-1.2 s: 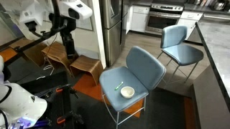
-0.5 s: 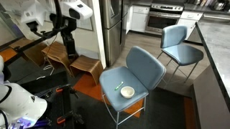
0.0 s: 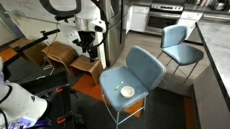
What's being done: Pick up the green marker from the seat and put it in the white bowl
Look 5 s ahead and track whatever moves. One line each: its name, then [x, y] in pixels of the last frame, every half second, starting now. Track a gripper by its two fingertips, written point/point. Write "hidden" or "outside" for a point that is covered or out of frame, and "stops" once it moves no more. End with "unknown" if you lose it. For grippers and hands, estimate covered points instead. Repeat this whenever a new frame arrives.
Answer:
gripper: [93, 61]/[85, 53] [109, 67]/[100, 61] [115, 73]/[107, 68] [117, 77]/[109, 73] [119, 84]/[112, 80] [122, 85]/[115, 82] [121, 85]/[117, 83] [120, 84]/[119, 84] [120, 84]/[119, 83] [121, 85]/[115, 82] [119, 86]/[116, 84]

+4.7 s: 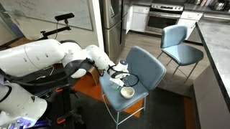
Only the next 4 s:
green marker: [119, 86] [118, 85] [120, 84] [126, 82] [129, 86] [131, 90] [128, 90] [126, 90] [125, 90]
gripper: [121, 86]/[115, 82] [119, 86]/[117, 84] [120, 85]/[119, 84] [126, 83]/[125, 82] [132, 87]/[130, 86] [134, 90]/[132, 89] [136, 90]/[131, 87] [135, 89]/[128, 84] [131, 84]/[125, 77]

